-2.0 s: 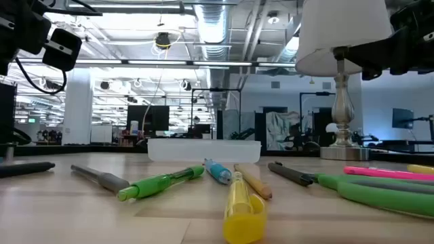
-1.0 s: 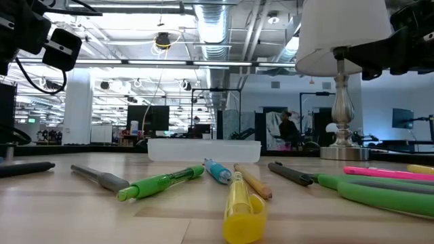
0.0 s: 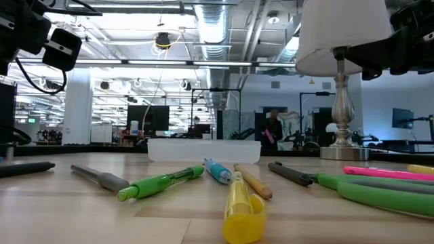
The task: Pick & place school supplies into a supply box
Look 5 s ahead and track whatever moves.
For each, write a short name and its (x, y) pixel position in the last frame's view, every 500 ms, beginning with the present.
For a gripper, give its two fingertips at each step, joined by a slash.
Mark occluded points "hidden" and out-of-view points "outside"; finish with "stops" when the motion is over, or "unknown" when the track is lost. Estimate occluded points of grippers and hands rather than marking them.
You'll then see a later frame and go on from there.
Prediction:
robot's left gripper: outside (104, 29)/(98, 16) (112, 21)/(107, 9) (114, 27)/(110, 16) outside outside outside outside (16, 64)/(25, 58) outside outside
robot's right gripper: (347, 54)/(343, 57) (346, 54)/(343, 57) outside/(352, 6) outside/(352, 3) outside outside outside outside outside/(348, 7) (346, 4)/(345, 12) (335, 11)/(335, 18)

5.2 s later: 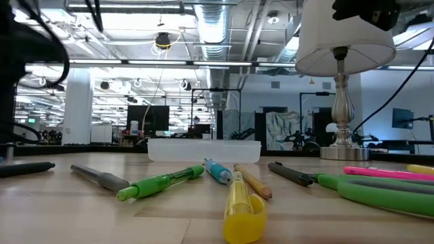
pink pencil with blue eraser: hidden hidden hidden (6, 161) (34, 156) (62, 151) (135, 110) (179, 113) (205, 127) (203, 139) (200, 156)
robot's left gripper: outside outside outside outside (0, 176)/(2, 176) (91, 151)/(91, 151) (156, 109)/(156, 109) (202, 100)/(202, 100) (214, 125)/(214, 125) (211, 122)/(214, 122) (207, 98)/(210, 94)
robot's right gripper: (334, 11)/(334, 19) (333, 12)/(333, 19) (330, 16)/(330, 22) (331, 17)/(331, 24) (331, 17)/(331, 24) (331, 17)/(331, 24) (331, 17)/(331, 24) (328, 17)/(329, 24) (325, 19)/(325, 26) (335, 34)/(337, 40) (397, 48)/(404, 55)

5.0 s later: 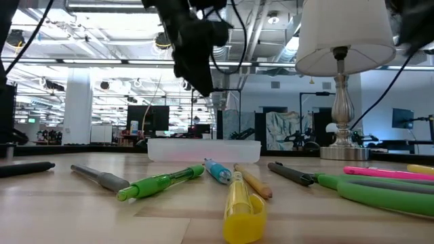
robot's left gripper: (207, 95)/(210, 92) (207, 82)/(209, 79) (207, 80)/(210, 75) (201, 69)/(203, 63) (193, 46)/(194, 42) (195, 44)/(196, 40) (196, 44)/(198, 40) (196, 44)/(199, 40) (196, 44)/(199, 40) (197, 44)/(199, 40) (193, 46)/(195, 42)
robot's right gripper: (407, 52)/(414, 59) outside (428, 107)/(430, 114) (351, 19)/(353, 27) (415, 88)/(424, 93) outside outside outside (427, 163)/outside (415, 178)/outside outside

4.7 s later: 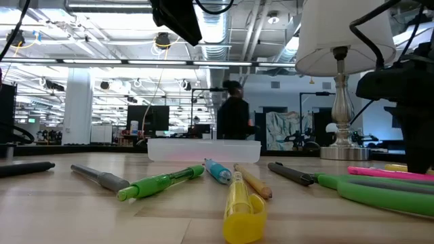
yellow highlighter: (424, 171) (420, 170) (421, 170) (415, 152) (377, 120) (319, 169) (308, 171) (307, 171) (312, 171) (316, 170) (322, 170)
black pen: (291, 174) (291, 174) (291, 174) (291, 174) (291, 174) (286, 174) (275, 174) stops
robot's left gripper: (197, 44)/(199, 40) (187, 49)/(189, 46) (178, 54)/(180, 52) (178, 54)/(180, 52) (177, 54)/(179, 52) (173, 51)/(176, 49) (158, 43)/(162, 42) (157, 40)/(161, 40) stops
robot's right gripper: (425, 181)/outside outside outside outside (368, 101)/(368, 101) (294, 86)/(294, 86) (302, 86)/(304, 89) (293, 110)/(301, 120) (282, 145)/(291, 153) (285, 167)/(294, 172) (303, 178)/(308, 179)

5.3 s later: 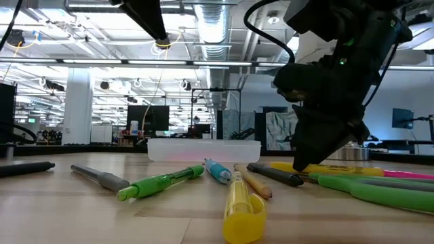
yellow highlighter: (326, 169) (325, 169) (317, 161) (311, 161) (306, 169) (306, 169) (308, 168) stops
robot's right gripper: (304, 179)/(307, 179) (301, 178)/(303, 179) (293, 159)/(295, 160) (288, 152)/(288, 152) (287, 151)/(287, 151) (284, 154)/(291, 158) (292, 173)/(298, 175) (303, 177)/(304, 177) (304, 178)/(306, 178) stops

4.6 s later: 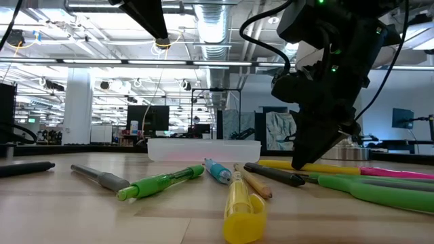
yellow highlighter: (309, 167) (309, 167) (309, 167) (309, 167) (311, 167) (311, 155) (291, 125) (246, 97) (223, 112) (212, 126) (210, 138)
robot's right gripper: (304, 179)/(306, 179) (304, 179)/(307, 179) (304, 179)/(307, 179) (304, 179)/(306, 179) (305, 178)/(306, 178) (305, 160)/(305, 160) (287, 115)/(287, 116) (238, 97)/(239, 98) (212, 114)/(212, 115) (214, 124)/(216, 125) (226, 103)/(229, 105)

